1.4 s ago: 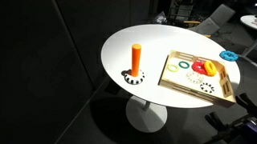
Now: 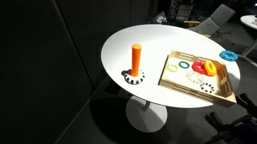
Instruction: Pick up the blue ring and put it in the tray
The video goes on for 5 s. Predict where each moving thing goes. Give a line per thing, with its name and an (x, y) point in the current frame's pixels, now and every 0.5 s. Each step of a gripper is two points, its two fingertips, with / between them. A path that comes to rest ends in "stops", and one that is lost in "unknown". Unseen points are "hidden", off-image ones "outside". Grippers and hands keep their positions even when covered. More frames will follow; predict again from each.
gripper: outside outside outside outside outside outside/(249, 36) (251, 42)/(235, 43) (243, 45)/(229, 46) (238, 50)/(225, 51) (234, 53)/(221, 54) (229, 56)/(217, 56)

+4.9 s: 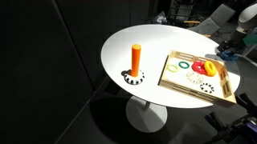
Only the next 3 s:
blue ring: (229, 56) (228, 55) (223, 51) (214, 46) (211, 46) (205, 55) (188, 67)
gripper: (230, 55)/(218, 56) (225, 56)/(219, 56) (220, 52)/(216, 52) (209, 46)/(205, 46) (206, 44)/(202, 45) (211, 53)/(205, 55) (230, 53)/(218, 58)

